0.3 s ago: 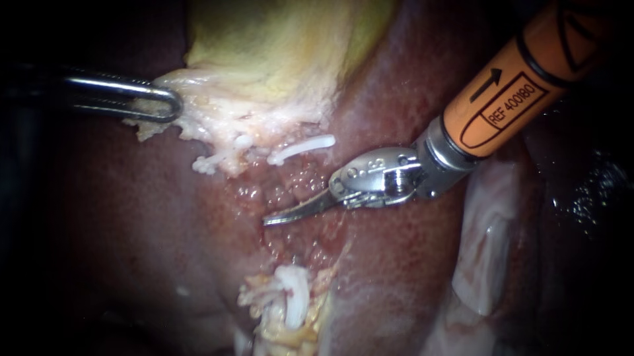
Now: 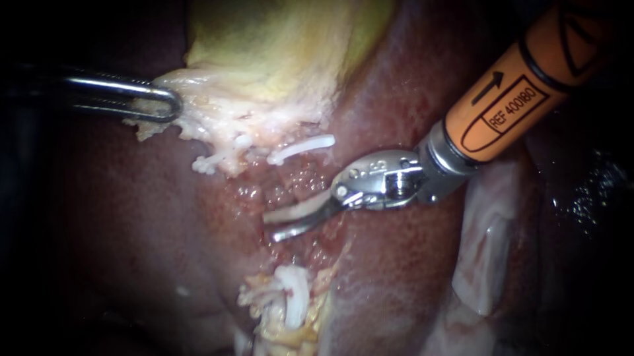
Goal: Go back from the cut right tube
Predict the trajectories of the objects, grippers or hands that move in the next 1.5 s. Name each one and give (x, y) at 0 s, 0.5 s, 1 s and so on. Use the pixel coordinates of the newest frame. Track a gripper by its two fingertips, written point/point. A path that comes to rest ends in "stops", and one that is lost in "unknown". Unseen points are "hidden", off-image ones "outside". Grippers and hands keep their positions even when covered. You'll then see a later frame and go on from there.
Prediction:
left gripper: (181, 102)/(180, 109) (180, 101)/(179, 108) (179, 101)/(178, 108) (200, 118)/(199, 126)
right gripper: (263, 217)/(273, 238) (312, 209)/(317, 254) (360, 193)/(362, 249) (381, 186)/(382, 243)

